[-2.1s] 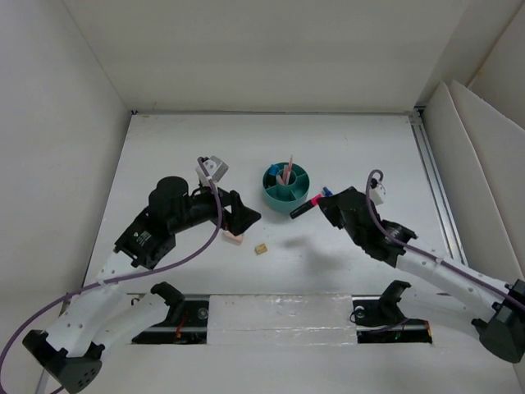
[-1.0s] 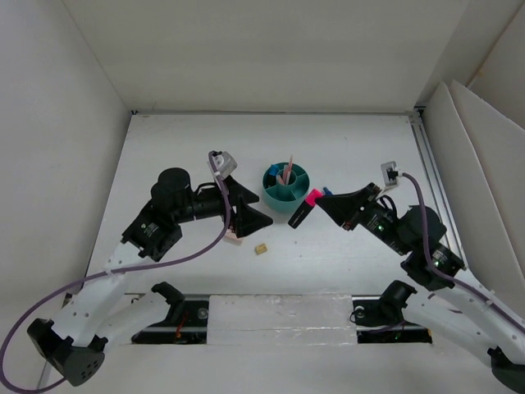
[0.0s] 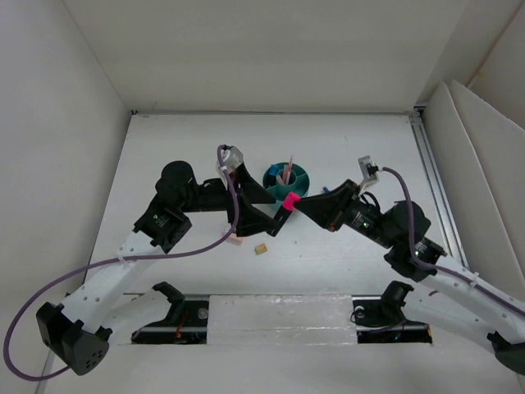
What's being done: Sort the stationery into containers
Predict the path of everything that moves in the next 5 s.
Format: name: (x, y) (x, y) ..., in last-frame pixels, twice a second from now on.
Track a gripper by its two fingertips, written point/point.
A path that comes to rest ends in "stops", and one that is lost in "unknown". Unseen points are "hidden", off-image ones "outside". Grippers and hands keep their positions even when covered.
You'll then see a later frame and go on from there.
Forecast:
pink-capped black highlighter: (283, 214) (272, 214) (266, 213) (266, 204) (254, 171) (257, 155) (261, 157) (265, 158) (267, 159) (266, 163) (266, 168)
robot's left gripper: (276, 200)/(279, 224) (276, 203)/(279, 221) (277, 212)/(277, 215) (275, 197)/(277, 200) (257, 167)/(261, 167) (259, 150)/(262, 149) (263, 153)/(266, 153) (267, 152)/(270, 151) (268, 153)/(271, 153) (268, 157)/(271, 157) (267, 164)/(270, 164)
robot's right gripper: (295, 201)/(296, 199) (282, 201)/(283, 200) (277, 201)/(278, 199) (281, 203)/(288, 191) (326, 198)/(335, 190) (338, 214)/(345, 204) (343, 223)/(348, 212) (344, 227)/(350, 216) (343, 228)/(350, 217) stops

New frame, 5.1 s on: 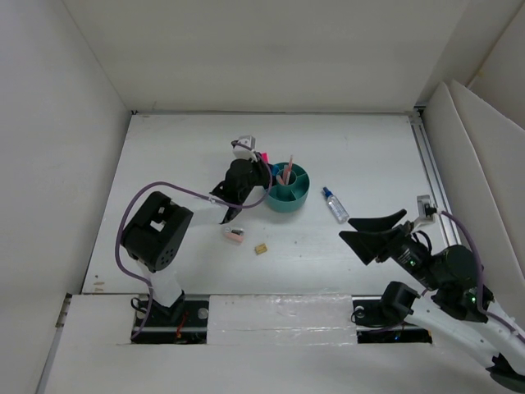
clear spray bottle with blue cap: (336, 205) (336, 205) (336, 205) (336, 205) (336, 205) (336, 205) (336, 205) (336, 205) (335, 205) (334, 206) (316, 141)
robot's left gripper: (267, 165)/(270, 165) (265, 167)/(269, 167) (257, 164)/(273, 163) (236, 161)/(262, 154) (212, 168)/(238, 155) (178, 190)/(209, 178) (178, 190)/(209, 179) (180, 191)/(212, 181) stops
robot's right gripper: (340, 231)/(348, 219) (340, 232)/(348, 220) (339, 233)/(347, 221) (319, 223)/(335, 216) (319, 183)/(345, 184) (341, 175)/(365, 182) (330, 195)/(352, 199) (325, 199)/(347, 199) (328, 205)/(342, 204) (330, 205)/(340, 204) (318, 136)/(327, 136)

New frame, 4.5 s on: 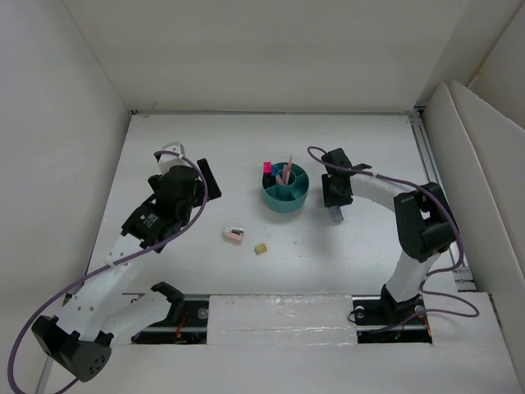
clear spray bottle with blue cap: (334, 206) (315, 139) (306, 125) (307, 139) (309, 143) (305, 147) (297, 151) (296, 153) (295, 157) (294, 161) (289, 170)
robot's left gripper: (181, 191)/(213, 181) (181, 190)/(213, 181) (180, 189)/(212, 179) (182, 188)/(214, 179) (184, 188)/(216, 179) (188, 187)/(220, 180) (188, 186)/(220, 180) (190, 187)/(221, 180) stops
robot's right gripper: (330, 205)/(340, 204) (318, 136)/(327, 136) (300, 127)/(304, 124) (302, 140)/(306, 137) (305, 142)/(309, 140) (301, 144)/(305, 142) (293, 149)/(297, 148) (291, 153)/(295, 152) (290, 157)/(294, 155) (290, 161)/(294, 159) (290, 166)/(295, 164)

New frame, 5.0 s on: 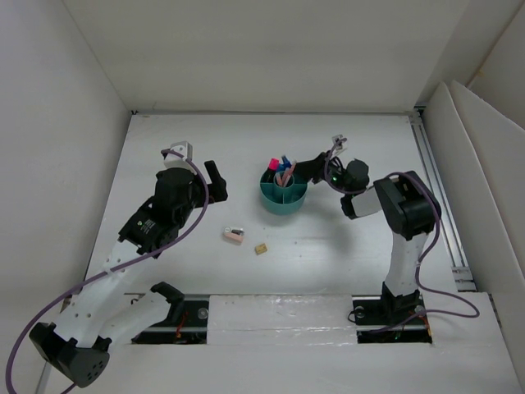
robot's left gripper: (193, 186)/(224, 181) (193, 187)/(224, 181) (187, 190)/(219, 183) (174, 199)/(205, 186) (174, 201)/(204, 188) (177, 199)/(207, 187) (172, 197)/(202, 183) stops
robot's right gripper: (290, 166)/(295, 164) (298, 162)/(306, 159) (306, 133)/(327, 133) (282, 197)/(308, 192) (259, 265)/(283, 254) (253, 252)/(274, 243) (255, 246)/(271, 239) (258, 247)/(266, 244) (261, 229)/(270, 226) (284, 177)/(294, 175) (290, 190)/(299, 188)

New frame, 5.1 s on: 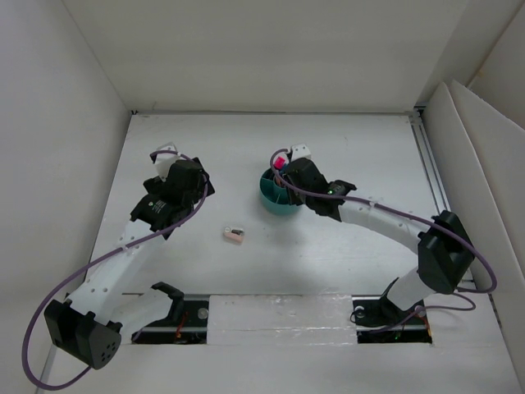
robot's left gripper: (172, 197)/(202, 183) (173, 196)/(203, 183) (173, 196)/(204, 183) (175, 196)/(205, 183) (177, 196)/(208, 184) (207, 230)/(231, 212) (218, 242)/(237, 219) (217, 248)/(234, 225) (221, 244)/(236, 224) (224, 241)/(233, 228) (227, 235)/(231, 229)
robot's right gripper: (291, 191)/(299, 189) (290, 191)/(298, 189) (288, 192)/(296, 190) (282, 193)/(301, 188) (282, 187)/(306, 181) (302, 176)/(333, 172) (298, 186)/(328, 180) (296, 189)/(325, 182) (296, 193)/(325, 185) (296, 194)/(325, 186) (294, 197)/(322, 188)

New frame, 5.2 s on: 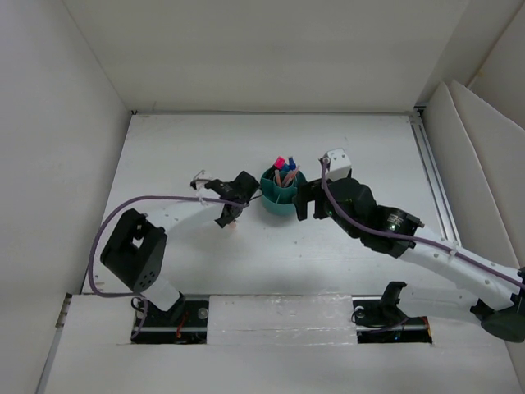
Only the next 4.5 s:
pink and white mini stapler: (229, 221) hidden (253, 168) (262, 168) (269, 175) (268, 178) (269, 181) (270, 185) (270, 187) (271, 192)
robot's left gripper: (222, 218)/(227, 212) (225, 174)/(232, 170) (244, 159)/(251, 158) (257, 161)/(264, 161) (266, 167)/(272, 170) (267, 169)/(272, 174) (269, 175)/(274, 180) (269, 178)/(273, 183) stops
robot's right gripper: (294, 197)/(323, 188) (300, 191)/(329, 185) (302, 191)/(332, 186) (303, 196)/(332, 190) (304, 198)/(333, 192) stops

